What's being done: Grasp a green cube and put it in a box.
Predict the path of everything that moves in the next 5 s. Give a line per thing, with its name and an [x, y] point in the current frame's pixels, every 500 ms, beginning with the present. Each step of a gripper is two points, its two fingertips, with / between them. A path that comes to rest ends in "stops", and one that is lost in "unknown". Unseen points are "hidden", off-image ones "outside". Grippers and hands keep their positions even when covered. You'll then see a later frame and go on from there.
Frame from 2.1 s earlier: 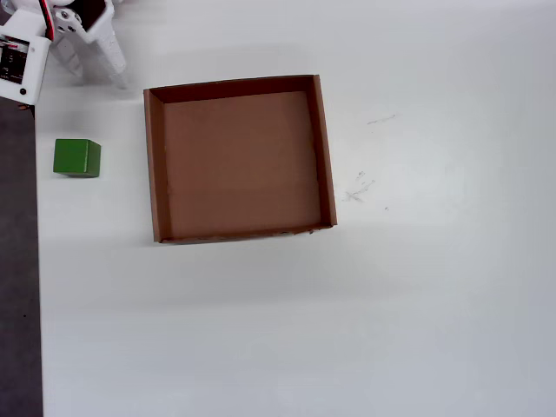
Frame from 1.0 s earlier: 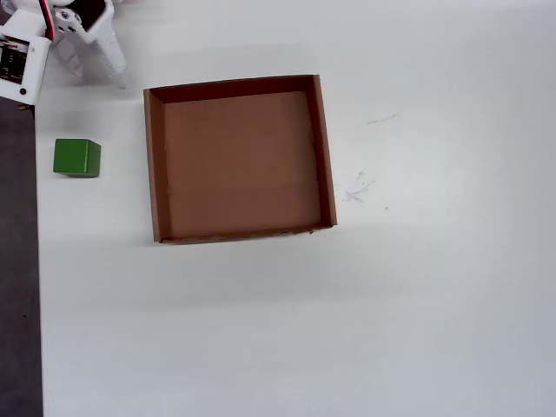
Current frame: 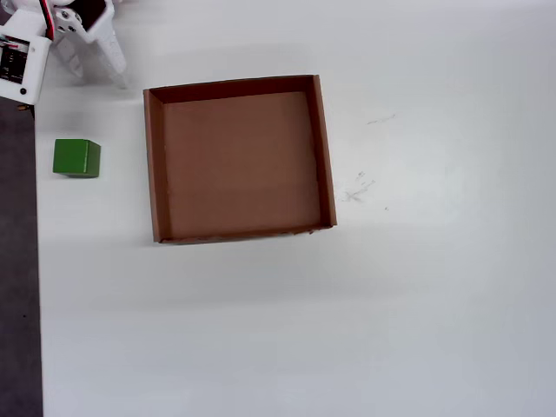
green cube: [76, 158] [76, 158] [76, 158] [76, 158] [76, 158] [76, 158] [76, 158] [76, 158] [75, 159] [78, 155] [82, 148]
gripper: [84, 67]/[101, 77] [99, 66]/[117, 75] [72, 58]/[91, 70] [13, 105]/[30, 121] [1, 165]/[21, 185] [24, 195]/[49, 210] [46, 186]/[72, 198] [61, 181]/[86, 193] [65, 174]/[83, 182] [67, 173]/[76, 177] [69, 163]/[79, 166]

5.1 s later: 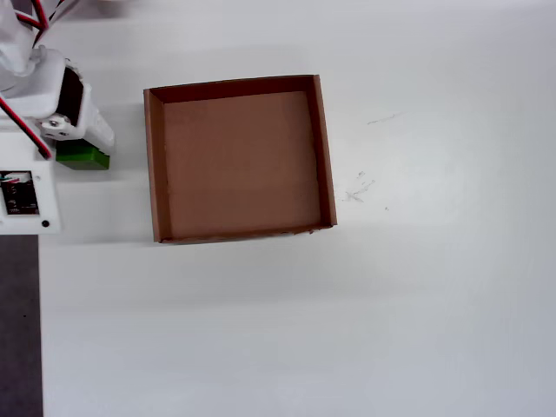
green cube: [83, 147] [145, 156] [202, 129] hidden hidden hidden [213, 124] stops
gripper: [74, 163]/[85, 166] [143, 178]/[156, 176] [196, 157]/[207, 153] [214, 142]/[223, 137] [223, 141]/[232, 136] [222, 140]/[231, 135] [200, 144]/[221, 135] [66, 93]/[89, 99] [82, 67]/[99, 77] stops

